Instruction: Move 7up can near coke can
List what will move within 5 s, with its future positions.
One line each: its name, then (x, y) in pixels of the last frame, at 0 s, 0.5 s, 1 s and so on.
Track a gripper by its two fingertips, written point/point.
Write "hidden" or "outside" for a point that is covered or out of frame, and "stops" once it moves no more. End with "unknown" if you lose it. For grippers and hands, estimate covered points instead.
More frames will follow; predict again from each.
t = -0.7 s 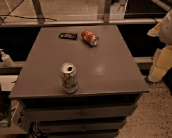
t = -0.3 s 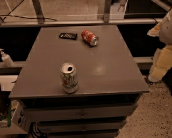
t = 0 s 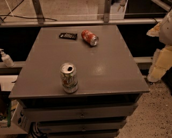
7up can: (69, 78) (69, 78) (69, 78) (69, 78) (69, 78) (69, 78) (69, 78) (69, 79) (78, 73) (97, 59) (108, 48)
robot gripper: (147, 33)/(149, 80) (138, 40)/(139, 84) (124, 47)/(122, 87) (108, 53)/(104, 91) (93, 58)/(90, 96) (80, 64)/(78, 103) (71, 65)/(68, 101) (65, 68)/(61, 93) (74, 64)/(72, 81) (93, 50)/(91, 66) (104, 39)/(102, 54)

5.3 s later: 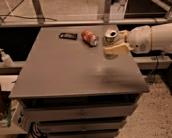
7up can: (111, 44) (109, 40) (108, 38) (108, 36) (107, 34) (105, 36) (104, 37) (104, 37) (104, 37) (103, 38) (102, 38)
robot gripper: (107, 35)/(104, 50) (105, 31)/(102, 46) (105, 30)/(101, 43) (105, 29)/(101, 40) (105, 27)/(101, 38) (104, 30)/(99, 39) (103, 31)/(98, 39) (103, 31)/(98, 40) (102, 32)/(98, 40) (104, 31)/(96, 43) (110, 31)/(96, 48)

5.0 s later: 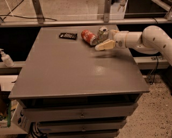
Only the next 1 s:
robot gripper: (110, 31)/(96, 48) (121, 23)/(104, 43) (134, 12)/(116, 37)

